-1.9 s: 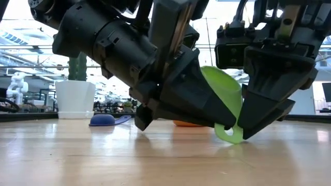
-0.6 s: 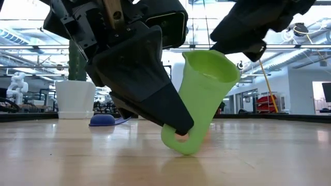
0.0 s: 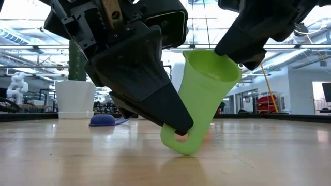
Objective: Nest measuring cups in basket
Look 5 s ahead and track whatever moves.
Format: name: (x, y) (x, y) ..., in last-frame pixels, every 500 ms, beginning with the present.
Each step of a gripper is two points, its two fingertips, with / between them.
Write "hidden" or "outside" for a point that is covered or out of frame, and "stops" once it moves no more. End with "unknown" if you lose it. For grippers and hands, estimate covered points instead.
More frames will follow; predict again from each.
green measuring cup: (203, 98) (200, 97) (197, 74) (194, 51) (191, 28) (186, 37) (182, 49) (180, 63) (179, 74) (178, 86) (178, 91)
robot's left gripper: (182, 136)/(182, 136) (182, 139)/(183, 137) (176, 134)/(181, 124) (141, 100)/(144, 92) (122, 65)/(126, 60) (126, 42)/(130, 36) (125, 42)/(130, 35) (128, 40)/(133, 32) (130, 38)/(134, 30) (130, 39)/(134, 30) (131, 37)/(136, 27)
robot's right gripper: (217, 53)/(215, 64) (218, 56)/(218, 57) (227, 44)/(227, 44) outside (221, 16)/(221, 16) (217, 30)/(217, 30) (207, 41)/(207, 41) (203, 70)/(203, 70) (201, 78)/(201, 78) (200, 79)/(200, 79) (201, 83)/(201, 85)

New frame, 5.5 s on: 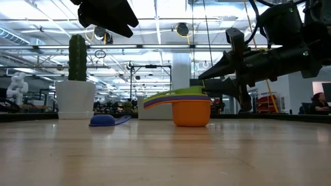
dark blue measuring cup: (108, 121) (108, 121) (108, 121) (108, 121) (106, 122) (104, 122) (102, 123) (100, 123) (93, 123) (76, 123) (71, 123)
robot's left gripper: (133, 35)/(138, 25) (133, 35)/(139, 25) (127, 60)/(134, 55) (121, 68)/(128, 65) (104, 96)/(112, 98) (97, 115)/(106, 116) (103, 105)/(110, 103) (111, 97)/(116, 97) (103, 120)/(103, 125) (80, 120)/(70, 129) (95, 120)/(88, 127)
robot's right gripper: (200, 79)/(202, 89) (199, 79)/(203, 91) (204, 54)/(205, 67) (216, 48)/(216, 60) stops

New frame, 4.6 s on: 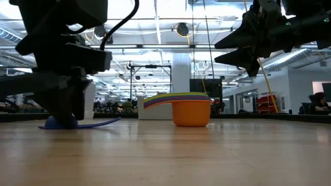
dark blue measuring cup: (72, 123) (71, 123) (71, 123) (71, 123) (72, 123) (74, 121) (73, 120) (62, 114) (85, 98) (100, 85) (97, 81)
robot's left gripper: (79, 120)/(67, 129) (98, 117)/(91, 124) (118, 105)/(120, 111) (116, 112)/(119, 122) (114, 126)/(117, 134) (114, 132)/(113, 135) (112, 132)/(110, 135) (113, 115)/(109, 117) (134, 86)/(130, 84) (150, 64)/(146, 58) (152, 52)/(147, 43)
robot's right gripper: (215, 46)/(216, 59) (215, 46)/(216, 59) (215, 46)/(216, 58) (216, 47)/(216, 59) (216, 46)/(216, 59) (217, 46)/(216, 58) (218, 45)/(216, 58) (218, 45)/(216, 58) (226, 22)/(219, 36) (197, 9)/(188, 8) (157, 28)/(152, 14)

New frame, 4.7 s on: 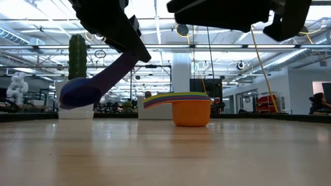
dark blue measuring cup: (97, 83) (97, 79) (98, 75) (103, 77) (103, 104) (104, 127) (106, 127) (107, 127) (111, 127) stops
robot's left gripper: (149, 59)/(145, 52) (152, 51)/(147, 42) (157, 44)/(153, 33) (163, 35)/(160, 22) (163, 36)/(161, 21) (160, 29)/(156, 10) (94, 52)/(79, 40) (77, 124)/(52, 120) (124, 125)/(122, 119) (104, 97)/(100, 96) (104, 118)/(100, 118)
robot's right gripper: (178, 20)/(171, 11) (149, 35)/(145, 22) (145, 47)/(141, 34) (138, 43)/(136, 34) (138, 43)/(138, 40) (141, 48)/(141, 48) (153, 50)/(150, 48) (153, 57)/(151, 53) (148, 48)/(147, 45) (162, 98)/(155, 90) (139, 129)/(135, 116)

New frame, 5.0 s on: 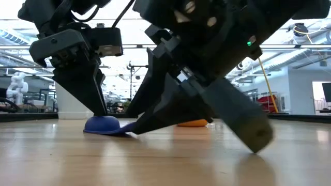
dark blue measuring cup: (111, 127) (110, 126) (115, 110) (131, 71) (143, 39) hidden hidden hidden hidden hidden hidden
robot's left gripper: (104, 118)/(100, 118) (107, 117)/(103, 116) (109, 102)/(104, 96) (118, 24)/(113, 10) (121, 5)/outside outside outside outside outside outside outside
robot's right gripper: (139, 129)/(135, 116) (141, 128)/(140, 124) (141, 124)/(141, 124) (153, 74)/(153, 74) outside outside outside outside outside outside outside

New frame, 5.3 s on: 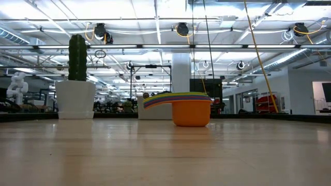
dark blue measuring cup: hidden hidden hidden hidden (184, 5) (184, 10) (190, 9) (201, 2) (206, 0) hidden hidden
robot's left gripper: outside outside outside outside (187, 5)/(187, 4) (187, 7)/(187, 5) (182, 10)/outside (167, 16)/outside (173, 3)/outside outside outside

